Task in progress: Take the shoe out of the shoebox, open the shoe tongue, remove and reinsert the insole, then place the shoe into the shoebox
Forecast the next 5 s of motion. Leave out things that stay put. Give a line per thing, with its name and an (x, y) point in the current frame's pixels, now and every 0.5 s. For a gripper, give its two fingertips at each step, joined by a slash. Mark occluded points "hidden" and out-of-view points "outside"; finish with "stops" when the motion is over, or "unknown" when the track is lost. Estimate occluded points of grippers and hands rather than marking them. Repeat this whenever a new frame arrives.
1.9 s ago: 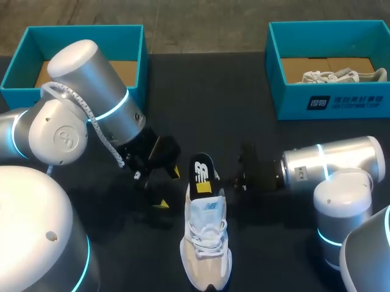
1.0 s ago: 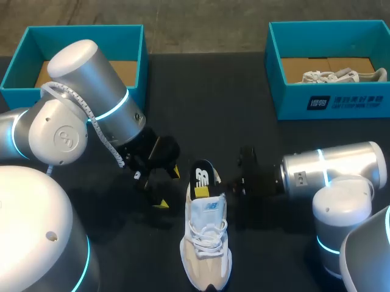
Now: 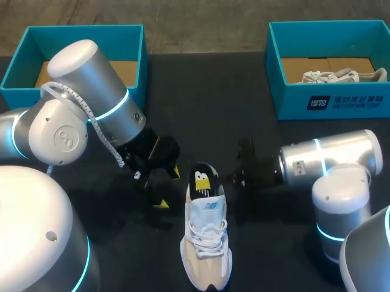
black insole with white logo: (205, 218) (205, 224) (206, 224) (206, 224) (206, 225) (207, 226) stops
robot's right gripper: (197, 186)/(197, 186) (197, 196)/(197, 195) (195, 190)/(198, 189) (196, 186)/(197, 186) (195, 192)/(196, 192) (193, 191)/(196, 190) (191, 184)/(195, 181) (195, 183)/(201, 181) (196, 179)/(203, 175) (194, 177)/(202, 172) (200, 172)/(210, 166)

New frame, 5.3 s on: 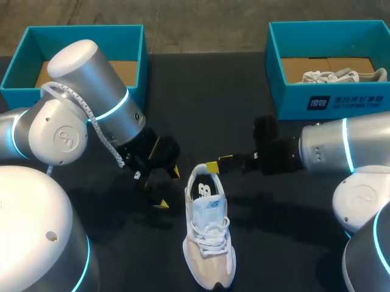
robot's left gripper: (175, 179)/(166, 206) (175, 179)/(166, 206) (175, 179)/(166, 206) (176, 177)/(168, 205) (161, 170)/(151, 197) (145, 163)/(132, 189) (137, 160)/(124, 185) (128, 153)/(109, 177) (126, 153)/(105, 178) (125, 146)/(105, 171) (124, 143)/(105, 167)
robot's right gripper: (208, 169)/(220, 163) (221, 168)/(224, 167) (221, 165)/(221, 165) (210, 169)/(210, 169) (201, 172)/(201, 172) (194, 179)/(194, 179) (193, 178)/(193, 178) (196, 182)/(196, 182) (200, 184)/(200, 184) (205, 180)/(205, 180) (204, 183)/(204, 183)

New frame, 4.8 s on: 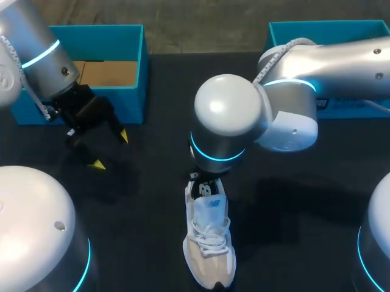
robot's right gripper: (206, 181)/(206, 181) (201, 185)/(201, 185) (200, 190)/(200, 190) (201, 186)/(201, 186) (203, 186)/(203, 186) (201, 193)/(201, 193) (200, 195)/(200, 195) (203, 200)/(203, 200) (204, 194)/(204, 194) (210, 197)/(211, 196) (200, 207)/(217, 202)

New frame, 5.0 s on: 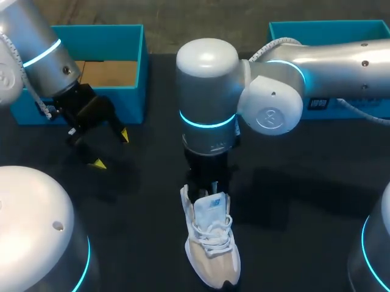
robot's right gripper: (200, 207)/(217, 202) (187, 213)/(221, 203) (187, 216)/(222, 207) (185, 218)/(220, 209) (182, 210)/(218, 200) (188, 211)/(227, 202) (199, 225)/(220, 220) (203, 218)/(216, 215) (207, 213)/(217, 211) (200, 222)/(212, 220) (204, 219)/(215, 217)

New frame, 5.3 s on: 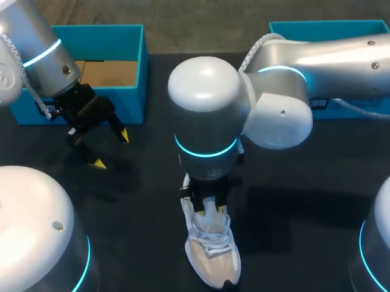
white and beige sneaker: (209, 228) (209, 228) (209, 228) (209, 228) (209, 228) (209, 228) (209, 228) (209, 228) (209, 226) (210, 221) (219, 195)
black insole with white logo: hidden (209, 232) (209, 232) (209, 232) (209, 232) (209, 232) (209, 232) (209, 232) (209, 230) (210, 225) (219, 199)
robot's right gripper: (204, 213)/(216, 210) (200, 207)/(214, 203) (192, 191)/(213, 176) (198, 180)/(214, 152) (205, 178)/(204, 146) (198, 178)/(191, 148) (203, 180)/(194, 152) (201, 183)/(193, 156) (199, 185)/(193, 164) (196, 176)/(195, 171) (211, 148)/(211, 144)

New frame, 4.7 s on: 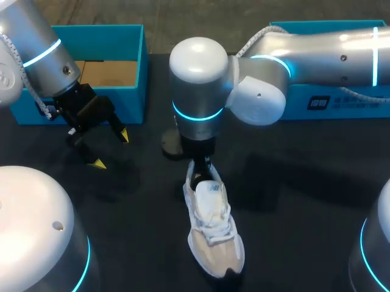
white and beige sneaker: (212, 218) (224, 179) (230, 166) (245, 144) (269, 109) (274, 101) (280, 79) (286, 52) (286, 40) (300, 24) (309, 18)
black insole with white logo: (212, 223) (224, 184) (230, 170) (245, 150) hidden hidden hidden hidden hidden hidden hidden
robot's right gripper: (201, 170)/(200, 166) (217, 129)/(216, 124) (219, 115)/(218, 111) (230, 100)/(229, 95) (259, 61)/(258, 57) (261, 60)/(260, 56) (284, 35)/(284, 31) (303, 22)/(305, 18) (311, 19)/(313, 16) (337, 15)/(341, 13) (351, 14)/(356, 13)

